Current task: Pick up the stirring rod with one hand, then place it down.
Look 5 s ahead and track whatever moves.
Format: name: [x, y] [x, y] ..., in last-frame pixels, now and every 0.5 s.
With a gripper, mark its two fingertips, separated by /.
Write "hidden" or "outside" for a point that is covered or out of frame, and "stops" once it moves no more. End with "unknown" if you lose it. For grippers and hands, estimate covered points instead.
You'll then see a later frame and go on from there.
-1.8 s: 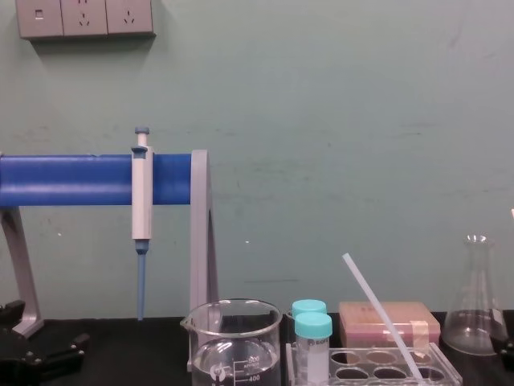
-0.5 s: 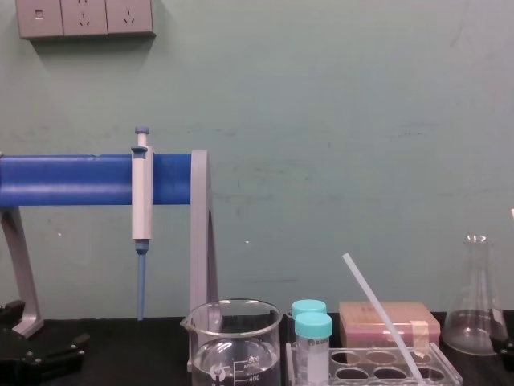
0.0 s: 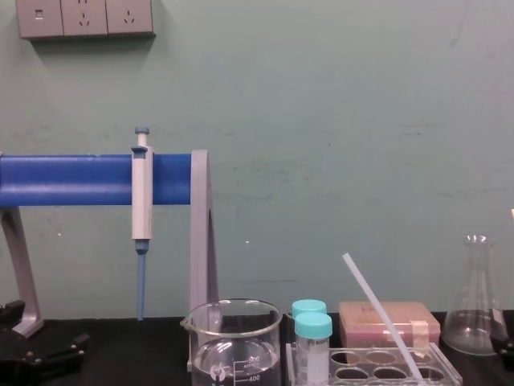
right black gripper: [493, 343]/[512, 311] [493, 343]/[512, 311] [489, 339]/[512, 307] [464, 325]/[507, 291] [429, 321]/[472, 286] [394, 317]/[436, 281] [366, 312]/[408, 275] [353, 306]/[391, 271] [348, 306]/[385, 273] [348, 307]/[385, 275] [353, 302]/[378, 280]

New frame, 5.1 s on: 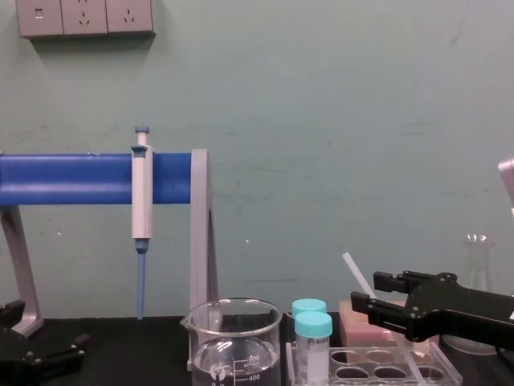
white stirring rod: [397, 339] [401, 337] [404, 331] [404, 285] [429, 223] [459, 237] [466, 241] [467, 243] stops
right black gripper: [354, 301]/[376, 281] [363, 296]/[375, 286] [366, 286]/[374, 281] [372, 233]/[381, 228] [402, 172]/[413, 165] [434, 184]/[447, 176] [442, 188]/[455, 180] stops

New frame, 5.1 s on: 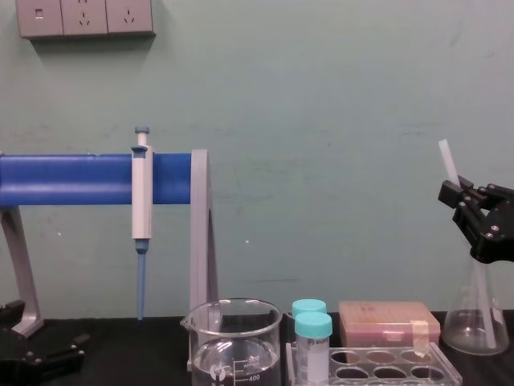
white stirring rod: [468, 244] [468, 244] [468, 244] [456, 242] [431, 247] [414, 259] [409, 271] [405, 288] [404, 306] [404, 321] [405, 328]
right black gripper: [443, 191]/[457, 183] [443, 191]/[457, 183] [443, 191]/[457, 183] [431, 189]/[445, 181] [406, 194]/[419, 187] [389, 205]/[402, 198] [385, 218]/[397, 211] [382, 234]/[393, 228] [379, 254]/[390, 248] [377, 269]/[388, 263] [377, 277]/[388, 272]

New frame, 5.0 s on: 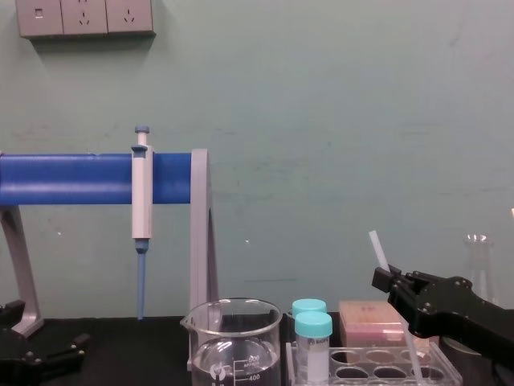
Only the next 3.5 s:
white stirring rod: [405, 328] [400, 334] [397, 337] stops
right black gripper: [377, 277]/[388, 272] [369, 278]/[386, 268] [360, 281]/[390, 264] [358, 271]/[398, 250] [394, 236]/[445, 219] [453, 249]/[498, 232] [476, 272]/[512, 253] [476, 275]/[512, 255]

